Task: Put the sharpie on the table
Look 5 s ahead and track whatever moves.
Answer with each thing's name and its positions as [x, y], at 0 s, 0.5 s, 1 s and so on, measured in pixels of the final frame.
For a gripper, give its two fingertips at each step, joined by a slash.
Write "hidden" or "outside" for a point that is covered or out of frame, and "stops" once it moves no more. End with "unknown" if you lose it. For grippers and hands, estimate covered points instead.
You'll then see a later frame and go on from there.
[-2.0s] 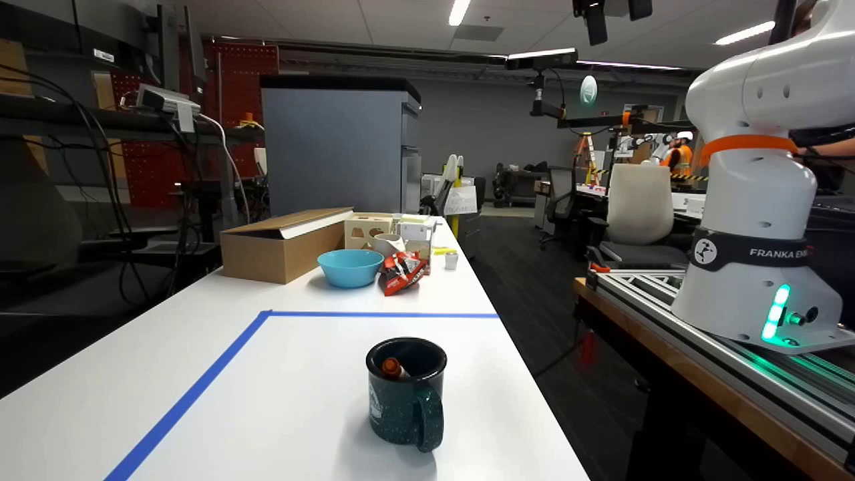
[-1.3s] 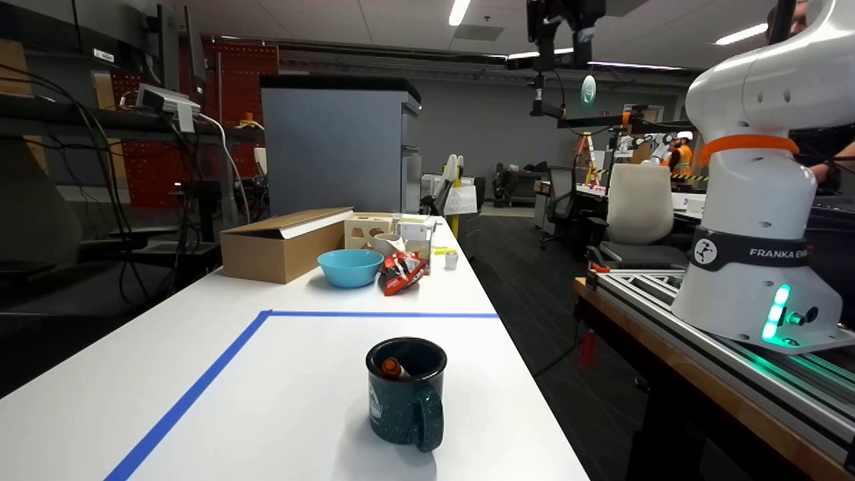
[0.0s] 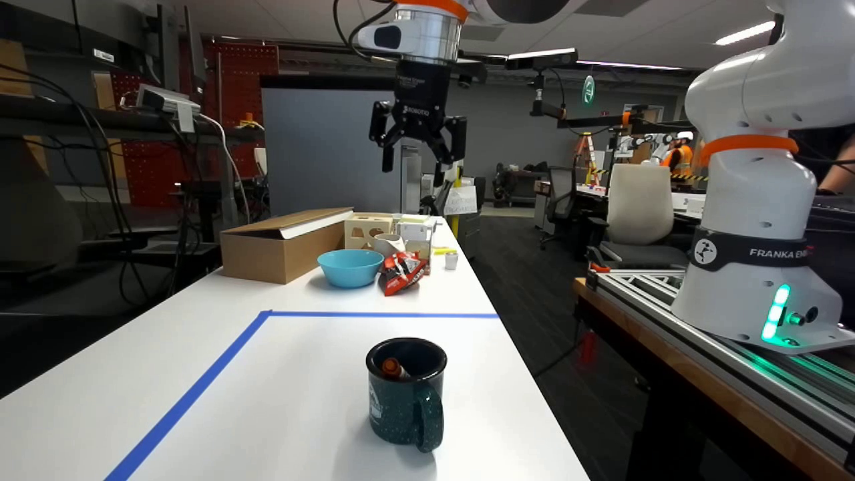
gripper: [388, 172]/[435, 185] [358, 193]/[416, 209] [335, 237]/[399, 252] [326, 272]/[395, 286] [327, 274]/[395, 287] [365, 325]/[435, 334] [397, 344]/[461, 361] [399, 334]/[457, 356] [394, 339]/[438, 358] [388, 338]/[425, 356] [377, 338]/[419, 359]

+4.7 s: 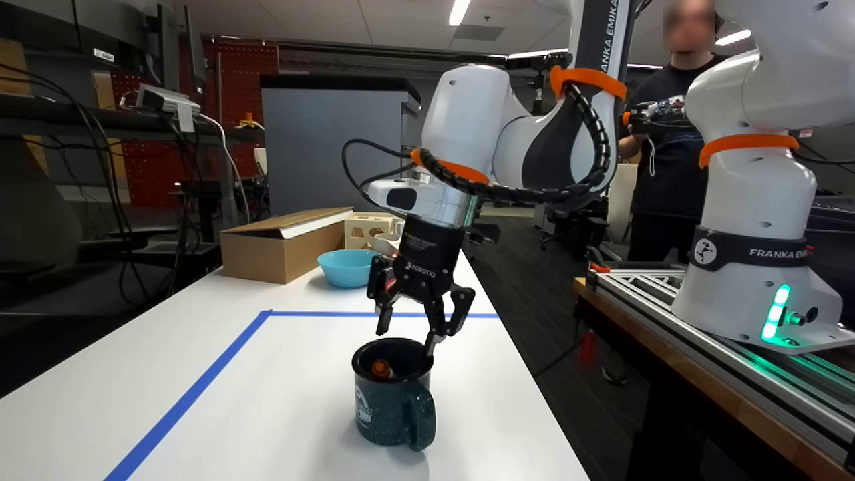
red-capped sharpie marker: [387, 375] [387, 375] [387, 375] [387, 375] [385, 375] [387, 344] [392, 277] [392, 278] [375, 343] [355, 352] [354, 353]
gripper: [382, 335]/[424, 357] [374, 342]/[412, 362] [377, 365]/[412, 382] [375, 382]/[395, 392] [377, 387]/[389, 393] [377, 358]/[390, 364] [383, 279]/[394, 285] [390, 279]/[398, 284] [369, 351]/[378, 356] [337, 348]/[362, 362] [320, 337]/[364, 360]

